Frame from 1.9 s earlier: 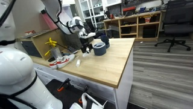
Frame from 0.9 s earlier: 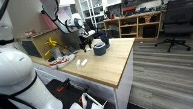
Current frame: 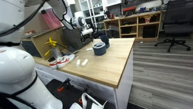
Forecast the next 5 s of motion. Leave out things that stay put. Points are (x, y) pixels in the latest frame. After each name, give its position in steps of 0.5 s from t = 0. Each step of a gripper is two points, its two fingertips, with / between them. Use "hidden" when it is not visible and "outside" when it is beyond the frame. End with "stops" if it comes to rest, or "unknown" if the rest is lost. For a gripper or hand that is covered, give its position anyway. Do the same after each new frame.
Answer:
white cylinder: (90, 49) (90, 49) (90, 49) (90, 49) (89, 50) (88, 50) (87, 52) (86, 56) (85, 58) stops
gripper: (92, 42)/(86, 44) (93, 42)/(87, 44) (97, 46)/(92, 46) (95, 47)/(90, 47) (95, 46)/(90, 47) (97, 49)/(92, 50) (94, 51)/(88, 53) (89, 52)/(82, 54) (89, 47)/(82, 50) (93, 40)/(86, 43) (97, 34)/(89, 37)

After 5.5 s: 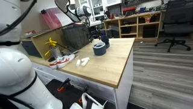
dark blue round container with light rim: (100, 49) (100, 48) (100, 48) (102, 49) (103, 50) (104, 51) stops
gripper: (99, 40)/(92, 42) (100, 44)/(93, 47) (98, 46)/(95, 47) (95, 47)/(95, 47) (96, 48)/(96, 48) (98, 49)/(98, 49) (99, 50)/(97, 50) (101, 42)/(96, 45) (96, 38)/(89, 42) (90, 35)/(83, 37) (88, 29)/(81, 31)

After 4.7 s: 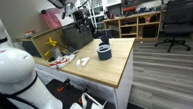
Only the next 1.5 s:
gripper: (88, 30)/(81, 33) (88, 29)/(81, 32) (84, 35)/(78, 36) (81, 36)/(75, 37)

